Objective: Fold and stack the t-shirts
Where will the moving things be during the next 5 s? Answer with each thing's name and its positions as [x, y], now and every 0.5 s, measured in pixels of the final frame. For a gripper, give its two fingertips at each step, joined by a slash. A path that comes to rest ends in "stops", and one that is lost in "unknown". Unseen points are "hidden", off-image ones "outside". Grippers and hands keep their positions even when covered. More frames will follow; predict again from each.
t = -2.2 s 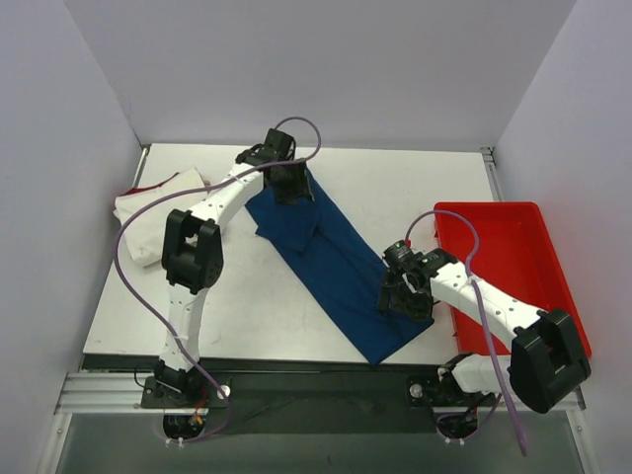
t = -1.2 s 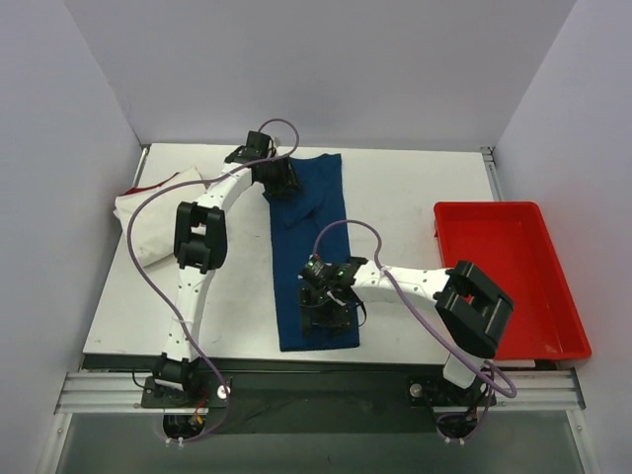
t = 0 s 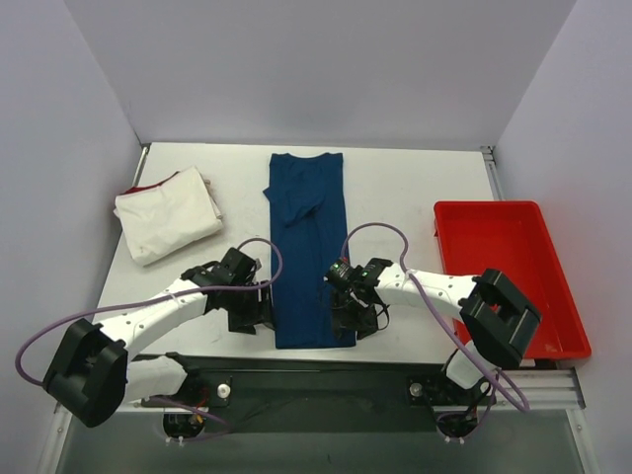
blue t-shirt with cartoon print: [311, 251] [311, 251] [311, 251] [311, 251] [311, 251] [311, 251] [312, 253] [312, 259] [312, 266] [314, 261] [315, 253]
left gripper: [273, 328]/[251, 333] [285, 338]/[266, 345] [282, 344]/[272, 348] [276, 348]/[272, 351] [279, 345]/[269, 349] [284, 342]/[273, 347] [286, 344]/[281, 347] [280, 346]/[275, 349] [272, 349]/[268, 353] [274, 333]/[270, 337] [275, 289]/[271, 294]
right gripper: [338, 337]/[361, 338] [341, 341]/[359, 341] [346, 342]/[356, 343] [350, 344]/[356, 344] [351, 344]/[355, 344] [352, 344]/[357, 344] [357, 344]/[362, 344] [358, 349]/[363, 348] [358, 355]/[362, 355] [362, 328]/[367, 328] [354, 282]/[360, 282]

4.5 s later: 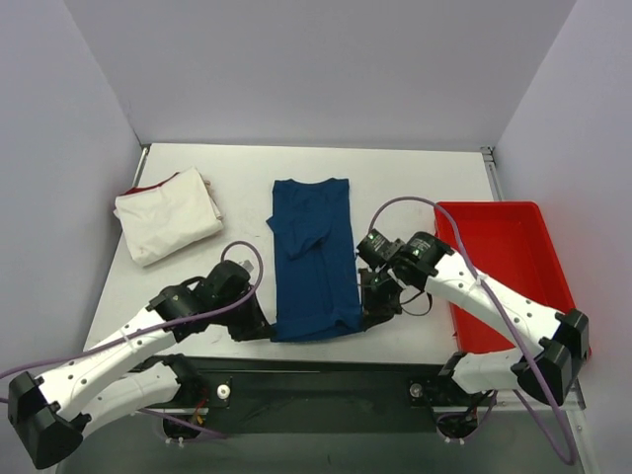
blue t-shirt with cartoon print: [314, 261] [315, 253] [315, 246] [315, 243] [315, 243] [315, 244] [316, 249] [312, 261] [309, 267] stops
left gripper: [275, 332]/[271, 336] [275, 286]/[271, 291] [277, 253]/[270, 260] [285, 251]/[270, 261] [300, 271]/[281, 279] [319, 289]/[301, 296] [324, 301]/[307, 309] [316, 318]/[301, 326] [294, 322]/[280, 332] [267, 318]/[252, 330] [272, 331]/[255, 340]
right gripper: [362, 326]/[367, 326] [354, 279]/[359, 279] [343, 244]/[355, 246] [334, 239]/[356, 243] [330, 253]/[353, 258] [319, 262]/[344, 268] [315, 246]/[340, 250] [316, 223]/[341, 229] [328, 257]/[350, 264] [342, 317]/[360, 322] [347, 327]/[359, 331]

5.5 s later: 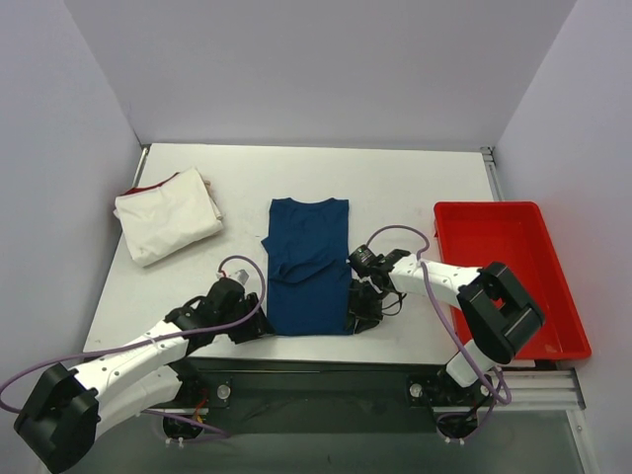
blue t-shirt with cartoon print: [309, 267] [307, 265] [304, 257] [302, 280] [305, 292] [309, 285] [309, 279] [307, 275] stops
left gripper: [274, 330]/[262, 337] [269, 323]/[265, 327] [264, 298]/[260, 302] [252, 319]/[248, 324] [258, 320]/[254, 325] [261, 285]/[257, 290] [258, 262]/[254, 266] [258, 249]/[248, 256] [260, 234]/[240, 246] [272, 268]/[254, 281] [278, 281]/[259, 296]
right gripper: [349, 330]/[357, 332] [348, 325]/[353, 325] [347, 300]/[352, 300] [352, 322]/[357, 322] [354, 309]/[359, 308] [352, 267]/[357, 266] [343, 241]/[348, 241] [336, 230]/[348, 232] [332, 224]/[357, 227] [324, 242]/[347, 246] [316, 268]/[342, 269]

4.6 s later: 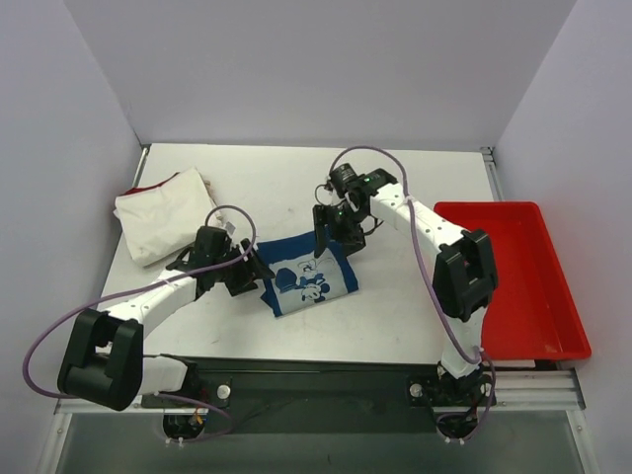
blue t-shirt with cartoon print: [306, 272] [306, 272] [307, 272] [309, 270] [315, 267] [306, 259] [279, 241] [249, 216] [222, 196] [203, 196] [189, 202]
left gripper: [274, 276]/[256, 288] [279, 283]/[261, 298] [281, 283]/[264, 298] [284, 275]/[268, 290] [288, 269]/[277, 281] [281, 257]/[273, 264] [258, 233]/[251, 235] [235, 202]/[228, 203] [212, 179]/[205, 180] [187, 184]/[180, 185] [167, 200]/[160, 202]
right gripper: [317, 256]/[345, 257] [316, 273]/[341, 274] [316, 276]/[340, 277] [316, 278]/[340, 279] [317, 280]/[340, 281] [324, 275]/[348, 276] [336, 272]/[359, 274] [340, 276]/[364, 280] stops

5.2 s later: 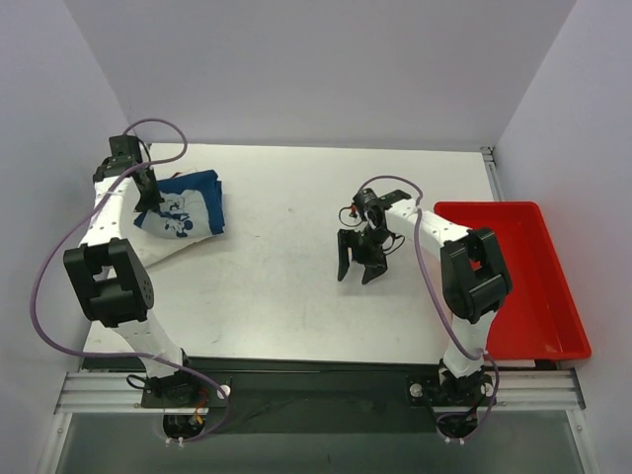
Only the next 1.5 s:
blue t-shirt with cartoon print: [183, 205] [175, 210] stops
left gripper: [158, 208]/[150, 210] [163, 212]/[143, 219] [186, 218]/[160, 230] [251, 254]/[225, 261]
right gripper: [339, 279]/[362, 283] [340, 277]/[364, 281] [348, 264]/[373, 268] [363, 261]/[390, 265]

